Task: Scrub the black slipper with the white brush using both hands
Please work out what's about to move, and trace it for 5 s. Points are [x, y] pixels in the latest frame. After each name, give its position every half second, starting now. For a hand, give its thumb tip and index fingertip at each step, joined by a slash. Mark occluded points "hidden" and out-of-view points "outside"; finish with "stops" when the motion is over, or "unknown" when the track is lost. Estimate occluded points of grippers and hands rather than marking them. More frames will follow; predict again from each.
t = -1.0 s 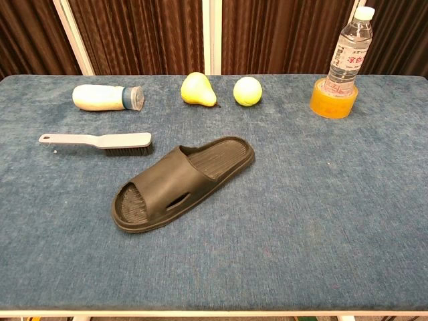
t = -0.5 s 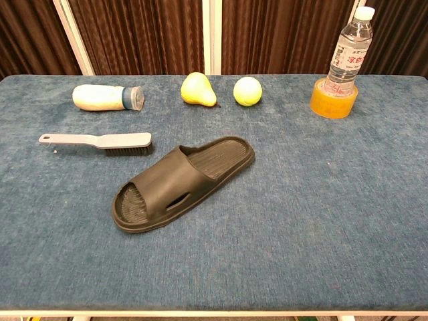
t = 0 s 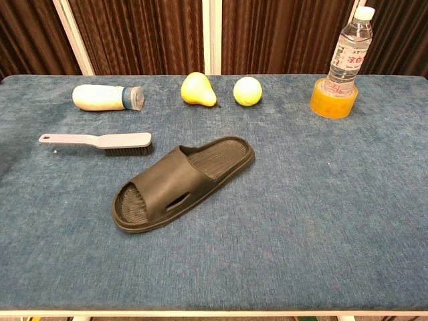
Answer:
white brush: [102, 142] [102, 142] [102, 142] [101, 143] [101, 144] [99, 140] [97, 114] [92, 76] [89, 133] [95, 158] [104, 147]
left robot hand: outside [43, 147]/[70, 118] [60, 158]/[82, 134] [70, 163]/[89, 137] [77, 169]/[92, 144] [81, 165]/[87, 144] [85, 135]/[86, 120] [71, 107]/[89, 92] [59, 154]/[77, 142] [63, 174]/[81, 164] [73, 164]/[91, 153]
right robot hand: outside outside outside outside outside outside outside outside [253, 169]/[199, 126] [241, 173]/[191, 134] [235, 171]/[193, 139]

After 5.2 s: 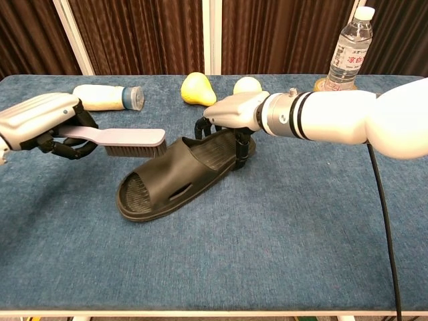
white brush: [106, 138] [118, 148] [116, 178] [117, 140] [113, 175] [112, 155] [119, 157] [107, 172] [81, 151] [71, 151] [73, 161]
left robot hand: [76, 156]/[94, 144] [92, 169]/[108, 157] [89, 192]/[107, 181] [92, 160]/[108, 147] [89, 201]/[110, 187] [89, 174]/[106, 162] [97, 180]/[115, 169] [79, 202]/[103, 188] [53, 183]/[76, 169] [48, 173]/[68, 128] outside
right robot hand: [236, 168]/[199, 138] [234, 166]/[197, 136] [231, 164]/[195, 135] [234, 166]/[196, 136] [236, 166]/[199, 136] [235, 168]/[197, 139] [237, 165]/[199, 136] [239, 167]/[200, 138] [250, 143]/[207, 96] [310, 109]/[264, 43] outside

